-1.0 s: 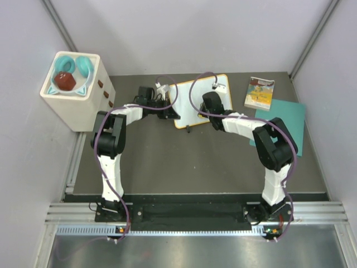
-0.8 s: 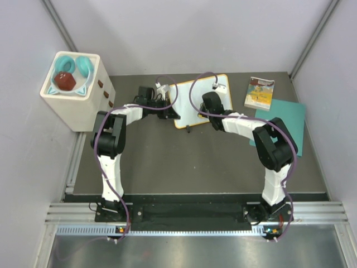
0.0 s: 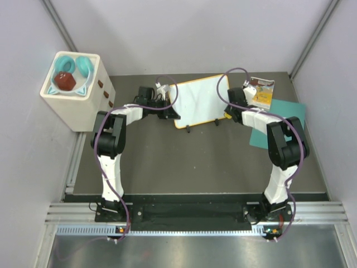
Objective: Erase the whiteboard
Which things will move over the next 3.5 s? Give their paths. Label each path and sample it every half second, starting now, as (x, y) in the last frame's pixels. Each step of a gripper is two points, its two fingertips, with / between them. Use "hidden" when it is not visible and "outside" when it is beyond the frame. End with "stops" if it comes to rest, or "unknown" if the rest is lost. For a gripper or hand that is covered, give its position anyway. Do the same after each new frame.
yellow bone-shaped eraser: (229, 114) (218, 112) (210, 113) (211, 126) (215, 141) (211, 139) stops
robot's left gripper: (179, 118)/(179, 118) (179, 118)/(179, 118) (179, 118)/(179, 118) (179, 118)/(179, 118) (178, 119)/(178, 119) (171, 121)/(178, 122) (163, 123)/(175, 125) (153, 117)/(167, 117)
robot's right gripper: (230, 109)/(232, 110) (219, 106)/(221, 107) (206, 108)/(209, 108) (207, 123)/(209, 124) (212, 132)/(218, 134) (213, 149)/(225, 154) (213, 148)/(226, 154) (222, 137)/(238, 142)

